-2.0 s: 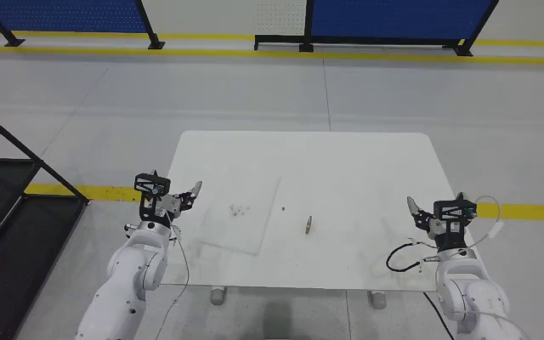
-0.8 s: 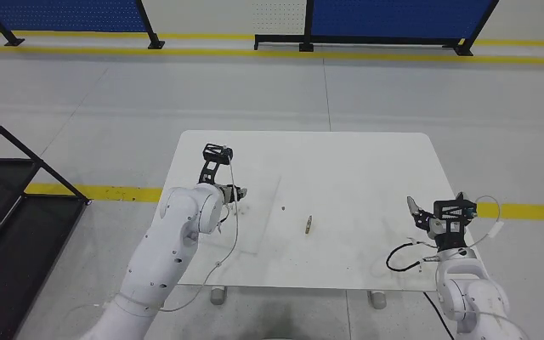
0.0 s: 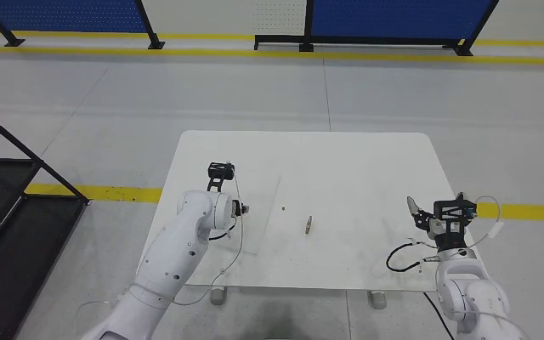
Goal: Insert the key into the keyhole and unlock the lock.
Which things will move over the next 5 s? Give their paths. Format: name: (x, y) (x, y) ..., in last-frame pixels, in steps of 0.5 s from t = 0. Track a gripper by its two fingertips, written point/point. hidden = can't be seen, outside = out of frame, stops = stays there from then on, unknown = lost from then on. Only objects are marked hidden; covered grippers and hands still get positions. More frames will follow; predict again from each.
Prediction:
clear plastic sheet: (241, 209) (241, 209) (241, 209) (241, 209) (241, 209) (241, 209) (240, 210) (239, 210) (241, 209) (227, 212) (221, 208)
robot's left gripper: (207, 204)/(251, 209) (220, 202)/(242, 206) (224, 204)/(241, 208) (226, 205)/(238, 208) (228, 206)/(237, 209) (231, 207)/(235, 209) (230, 207)/(231, 207) (230, 207)/(231, 207) (230, 205)/(230, 205) (219, 207)/(220, 207) (215, 204)/(216, 204)

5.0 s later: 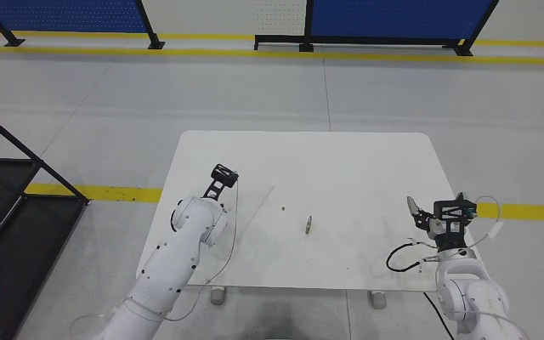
clear plastic sheet: (221, 208) (229, 212) (226, 206) (222, 201) (231, 214) (237, 217) (237, 213) stops
robot's left gripper: (215, 204)/(216, 204) (224, 210)/(224, 210) (217, 200)/(217, 200) (215, 198)/(216, 198) (227, 211)/(227, 212) (232, 211)/(232, 211) (226, 205)/(226, 205) (230, 207)/(230, 207) (241, 205)/(241, 205) (242, 208)/(242, 208) (240, 212)/(240, 212)

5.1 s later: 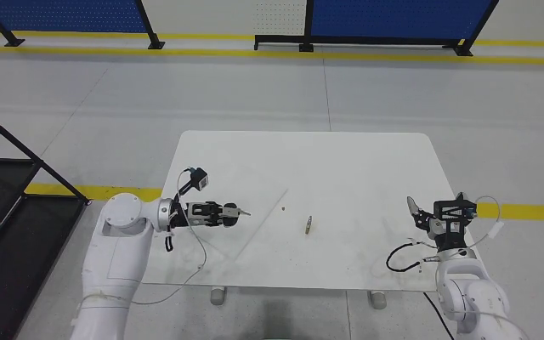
small silver key: (246, 213) (244, 215) (240, 216) (238, 216) (238, 215) (234, 210) (224, 204) (219, 201) stops
robot's left gripper: (240, 213)/(241, 212) (239, 215)/(239, 215) (233, 215)/(233, 215) (233, 215)/(232, 215) (233, 215)/(232, 215) (227, 210)/(226, 210) (216, 202)/(216, 202) stops
robot's right gripper: (401, 199)/(459, 195) (401, 199)/(459, 195) (401, 199)/(459, 195) (401, 199)/(459, 195) (401, 199)/(459, 195) (401, 199)/(459, 195) (401, 199)/(459, 195) (401, 199)/(459, 195) (369, 211)/(420, 198) (338, 214)/(383, 197) (316, 222)/(358, 204)

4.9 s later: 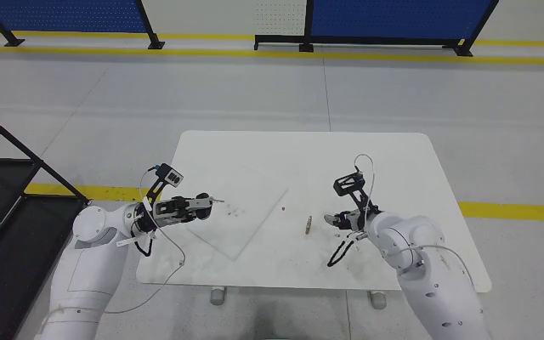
robot's right gripper: (321, 221)/(362, 203) (297, 215)/(340, 203) (289, 213)/(333, 206) (289, 216)/(333, 209) (282, 221)/(326, 217) (280, 221)/(323, 218) (283, 224)/(321, 222) (293, 226)/(315, 225) (296, 228)/(312, 227) (302, 222)/(303, 222) (306, 221)/(307, 221)

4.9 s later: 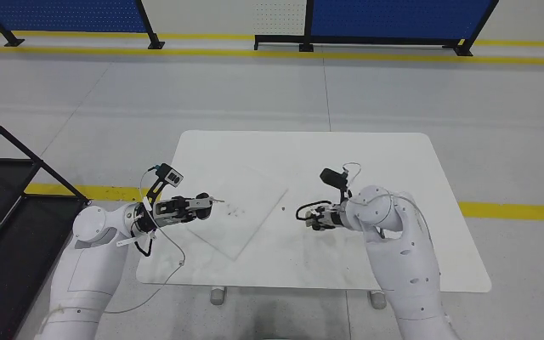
small silver key: (219, 201) (219, 201) (219, 201) (219, 201) (219, 201) (219, 201) (241, 204) (262, 203) (277, 199) (283, 198) (289, 196)
brass padlock: (311, 221) (297, 215) (294, 213) (295, 205) (303, 203) (308, 199) stops
robot's left gripper: (213, 202)/(213, 201) (213, 202)/(213, 201) (213, 202)/(213, 201) (213, 202)/(213, 201) (213, 202)/(213, 201) (213, 202)/(213, 201) (227, 204)/(227, 204) (258, 206)/(258, 206) (275, 197)/(275, 197) (277, 197)/(277, 196) (283, 198)/(283, 197)
robot's right gripper: (307, 220)/(308, 220) (293, 215)/(293, 215) (289, 216)/(290, 216) (289, 205)/(289, 205) (296, 204)/(296, 205) (302, 200)/(302, 200) stops

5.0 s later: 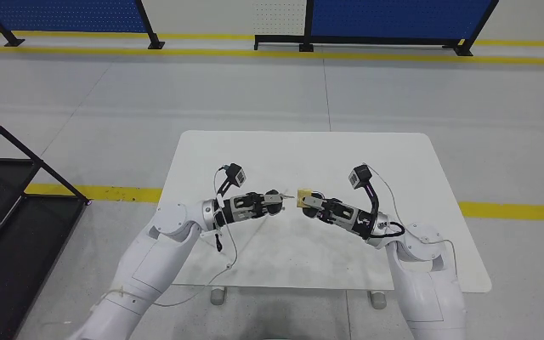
small silver key: (289, 196) (291, 197) (292, 197) (287, 194) (275, 186) (270, 185) (269, 187) (269, 187) (269, 186) (273, 188) (275, 193)
robot's left gripper: (283, 198)/(283, 197) (283, 199)/(283, 198) (286, 199)/(286, 199) (280, 195)/(280, 195) (273, 192)/(273, 191) (262, 188)/(262, 188) (265, 189)/(265, 190) (264, 188)/(264, 189) (265, 189)/(265, 190) (269, 189)/(269, 189) (269, 194)/(269, 194)

